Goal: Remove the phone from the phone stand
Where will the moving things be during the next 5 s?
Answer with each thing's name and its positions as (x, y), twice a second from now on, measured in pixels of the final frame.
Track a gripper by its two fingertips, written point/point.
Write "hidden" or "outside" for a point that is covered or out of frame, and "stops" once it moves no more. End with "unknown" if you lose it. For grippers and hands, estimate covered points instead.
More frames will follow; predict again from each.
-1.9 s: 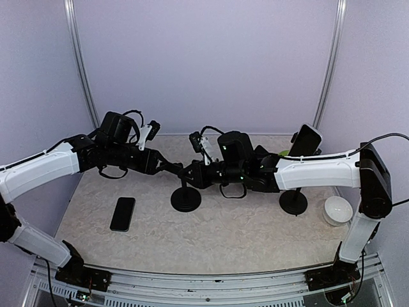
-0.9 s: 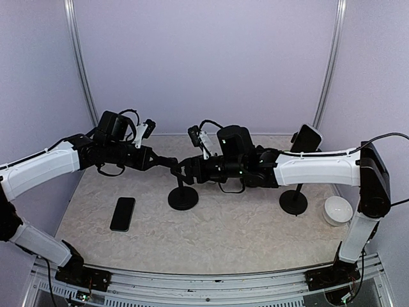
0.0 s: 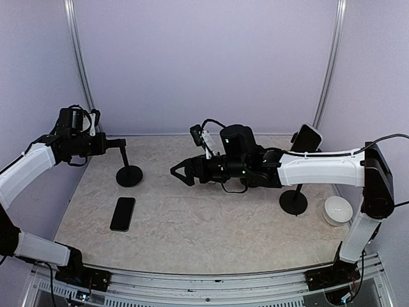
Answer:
robot's left gripper: (107, 144)/(109, 144) (105, 151)/(107, 151) (93, 145)/(113, 140) (90, 130)/(111, 123) (94, 125)/(116, 120) stops
robot's right gripper: (172, 171)/(191, 164) (172, 173)/(191, 165) (170, 168)/(189, 159) (178, 152)/(198, 142) (196, 156)/(214, 148) (202, 161)/(214, 155) (205, 163)/(217, 158) (206, 164)/(214, 160) (206, 167)/(213, 163) (205, 166)/(211, 163) (208, 163)/(210, 162)

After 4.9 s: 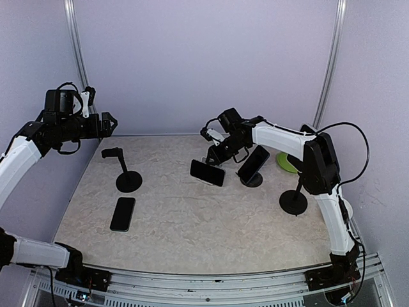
black phone: (208, 173) (207, 173) (202, 176) (194, 185) (184, 199) (181, 212) (176, 218) (176, 219) (175, 218) (172, 202) (163, 182)
white folding phone stand: (209, 171) (210, 172) (205, 175) (195, 184) (185, 199) (181, 211) (177, 218) (176, 219) (176, 219) (185, 212) (197, 196)
robot's left gripper: (94, 125)/(117, 123) (95, 121)/(118, 120) (111, 118)/(134, 123) (141, 150)/(157, 175) (154, 178)/(159, 212) (153, 192)/(152, 225) (155, 196)/(152, 227) (160, 204)/(155, 234) (161, 205)/(159, 228) (154, 196)/(157, 220) (145, 182)/(161, 197)
robot's right gripper: (207, 163)/(210, 162) (208, 163)/(208, 163) (205, 165)/(205, 165) (196, 172)/(196, 172) (182, 185)/(182, 185) (180, 197)/(181, 197) (176, 203)/(176, 203) (175, 203)/(175, 203) (175, 203)/(175, 203) (182, 199)/(182, 199) (199, 179)/(199, 179)

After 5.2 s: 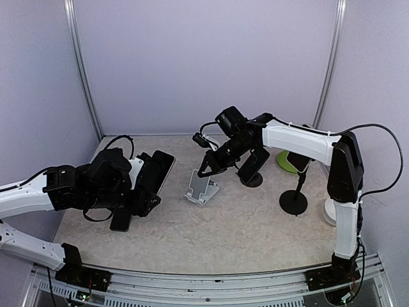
black phone: (157, 175) (158, 196) (160, 215) (163, 221) stops
white folding phone stand: (201, 188) (200, 186) (199, 184) (193, 173) (186, 170) (176, 179) (176, 181) (177, 181) (178, 181) (173, 178) (171, 175)
robot's left gripper: (141, 191)/(159, 200) (139, 218)/(158, 221) (148, 231)/(166, 233) (149, 230)/(172, 230) (148, 216)/(174, 215) (134, 196)/(157, 196) (152, 177)/(174, 186) (167, 174)/(185, 186) (172, 173)/(184, 181) (167, 171)/(180, 177) (163, 170)/(178, 172)
robot's right gripper: (200, 175)/(200, 175) (200, 173)/(200, 173) (198, 171)/(198, 171) (194, 160)/(194, 160) (187, 158)/(187, 158) (176, 168)/(176, 168) (175, 170)/(176, 170) (176, 169)/(176, 169) (178, 169)/(178, 169) (179, 153)/(189, 150) (187, 131)/(199, 128)

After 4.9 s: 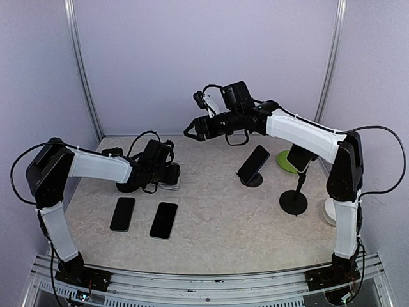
tall black clamp stand: (300, 182) (300, 182) (300, 182) (300, 182) (300, 182) (300, 182) (300, 182) (299, 182) (298, 181) (295, 180) (274, 180)
phone in clear case: (304, 148) (304, 148) (304, 148) (304, 148) (304, 148) (304, 148) (304, 148) (302, 148) (299, 146) (296, 145) (275, 141)
robot's left gripper: (163, 170)/(178, 173) (162, 171)/(180, 172) (157, 165)/(180, 166) (154, 142)/(178, 142) (158, 139)/(182, 141) (159, 139)/(183, 141) (161, 138)/(184, 140) (162, 135)/(186, 137) (162, 132)/(185, 135) (160, 130)/(183, 132) (158, 125)/(181, 127)
robot's right gripper: (185, 134)/(197, 131) (190, 133)/(204, 129) (206, 120)/(223, 119) (232, 99)/(251, 100) (287, 103)/(309, 109) (302, 139)/(331, 146) (303, 156)/(330, 162) (297, 150)/(322, 155) (296, 153)/(309, 154) (298, 152)/(304, 152) (281, 147)/(285, 148)

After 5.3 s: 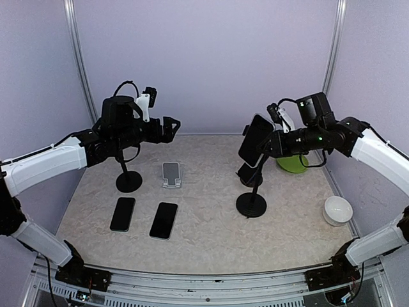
tall black clamp stand: (256, 180) (234, 179) (233, 184) (230, 187) (230, 189) (231, 189) (232, 191) (233, 194) stops
phone in clear case: (256, 141) (231, 140) (229, 143) (228, 145) (228, 145) (226, 146) (224, 148) (225, 155) (228, 159) stops
robot's left gripper: (155, 122)/(179, 124) (163, 123)/(184, 129) (181, 142)/(201, 155) (199, 158)/(218, 174) (215, 153)/(235, 168) (221, 152)/(238, 164) (220, 157)/(237, 167) (225, 165)/(240, 175) (229, 171)/(244, 180) stops
robot's right gripper: (258, 148)/(263, 148) (232, 148)/(237, 148) (231, 153)/(236, 152) (230, 153)/(235, 154) (230, 154)/(234, 154) (229, 154)/(234, 154) (230, 157)/(241, 159) (241, 165)/(249, 165) (247, 188)/(254, 187) (240, 167)/(248, 164) (239, 162)/(245, 160)

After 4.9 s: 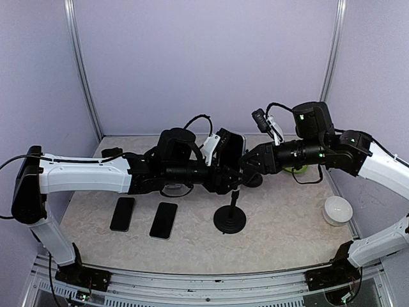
tall black clamp stand: (233, 195) (233, 195) (232, 195) (232, 194) (233, 194) (226, 196) (225, 192) (223, 185) (222, 166) (213, 157) (209, 156)
phone in clear case: (229, 159) (229, 159) (227, 158) (226, 159) (231, 161) (237, 164) (216, 145) (183, 118) (175, 126) (170, 130) (169, 136)
robot's left gripper: (231, 171)/(245, 180) (229, 169)/(244, 177) (224, 169)/(237, 176) (224, 169)/(232, 177) (231, 174)/(240, 182) (239, 176)/(243, 185) (234, 168)/(241, 179) (186, 129)/(198, 134) (175, 135)/(190, 139) (170, 140)/(185, 143) (167, 146)/(183, 149)
robot's right gripper: (239, 162)/(245, 160) (240, 162)/(245, 160) (239, 162)/(243, 160) (240, 160)/(244, 158) (241, 161)/(245, 159) (240, 157)/(243, 156) (238, 154)/(242, 153) (226, 142)/(231, 140) (222, 128)/(226, 127) (212, 120)/(217, 119) (208, 118)/(213, 117)

